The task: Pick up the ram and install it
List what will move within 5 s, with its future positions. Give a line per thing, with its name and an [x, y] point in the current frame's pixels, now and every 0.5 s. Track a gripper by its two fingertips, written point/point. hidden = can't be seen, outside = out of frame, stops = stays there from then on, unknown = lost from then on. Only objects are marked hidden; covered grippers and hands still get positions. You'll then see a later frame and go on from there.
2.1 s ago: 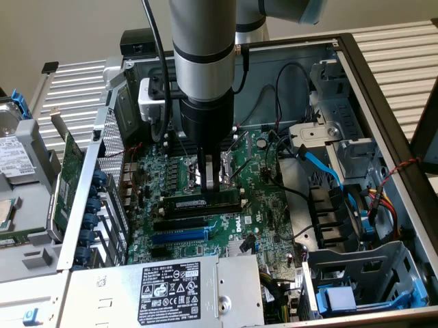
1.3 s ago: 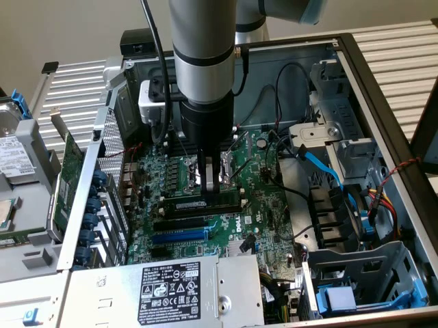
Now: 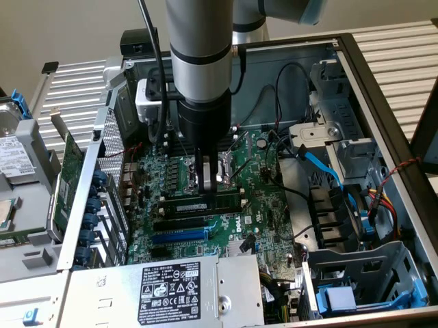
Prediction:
black two-finger gripper: [209, 204]/[208, 190] [208, 203]/[207, 190] [207, 202]/[206, 190] [206, 201]/[205, 190] [205, 200]/[205, 191] stops

